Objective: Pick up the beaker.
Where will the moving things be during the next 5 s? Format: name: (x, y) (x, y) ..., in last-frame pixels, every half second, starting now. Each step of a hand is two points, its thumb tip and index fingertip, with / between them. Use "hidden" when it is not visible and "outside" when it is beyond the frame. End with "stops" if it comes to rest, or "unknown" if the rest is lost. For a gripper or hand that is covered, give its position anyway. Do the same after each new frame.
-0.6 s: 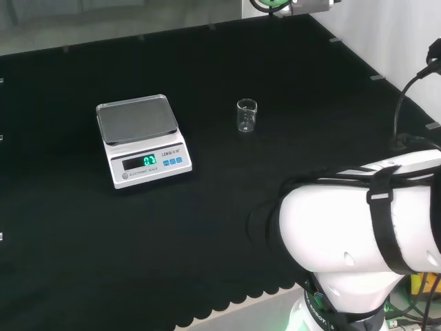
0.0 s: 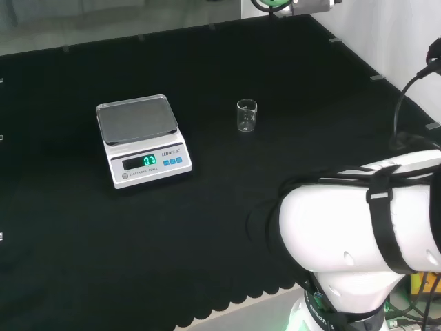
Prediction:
five-fingered robot hand: outside outside (218, 17)/(236, 0) (214, 28)/(233, 0) (219, 41)/(236, 10) (224, 52)/(242, 24) (230, 64)/(248, 40) (234, 74)/(252, 54) (232, 85)/(251, 66) (226, 95)/(246, 79) (223, 108)/(244, 90)

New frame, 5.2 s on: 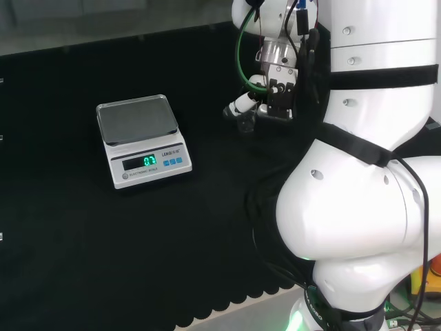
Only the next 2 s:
small glass beaker: (247, 115) (246, 115) (243, 117) (243, 109) (243, 103)
five-fingered robot hand: (225, 114)/(245, 94) (234, 119)/(247, 102) (234, 119)/(247, 103) (234, 110)/(245, 94) (234, 103)/(243, 86)

